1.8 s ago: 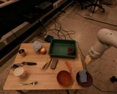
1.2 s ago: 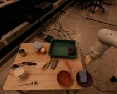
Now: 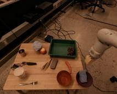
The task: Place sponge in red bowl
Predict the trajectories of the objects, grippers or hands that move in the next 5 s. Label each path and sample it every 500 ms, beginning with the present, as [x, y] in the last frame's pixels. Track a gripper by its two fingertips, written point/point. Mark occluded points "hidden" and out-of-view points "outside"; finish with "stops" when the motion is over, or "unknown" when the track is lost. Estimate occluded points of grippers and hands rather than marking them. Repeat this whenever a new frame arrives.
robot's right gripper: [86, 63]/[87, 63] [86, 63]/[87, 63] [83, 63]/[84, 62] [85, 64]/[85, 63] [83, 66]/[85, 65] [80, 68]/[88, 64] [78, 69]/[89, 64] [79, 70]/[90, 65] [80, 71]/[91, 67] [79, 71]/[90, 67] [78, 70]/[89, 66]

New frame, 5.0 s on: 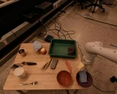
blue sponge: [83, 77] [83, 77] [83, 77] [83, 77] [83, 78] [82, 76] [84, 70] [82, 65] [77, 63] [73, 65] [68, 67]
robot's right gripper: [78, 70]/[89, 66] [77, 69]/[87, 66] [75, 72]/[86, 68] [76, 73]/[87, 69] [79, 73]/[83, 71] [82, 71]/[83, 70] [85, 65]/[86, 65] [84, 59]/[86, 59] [79, 58]/[80, 58] [75, 60]/[76, 60] [70, 62]/[71, 62]

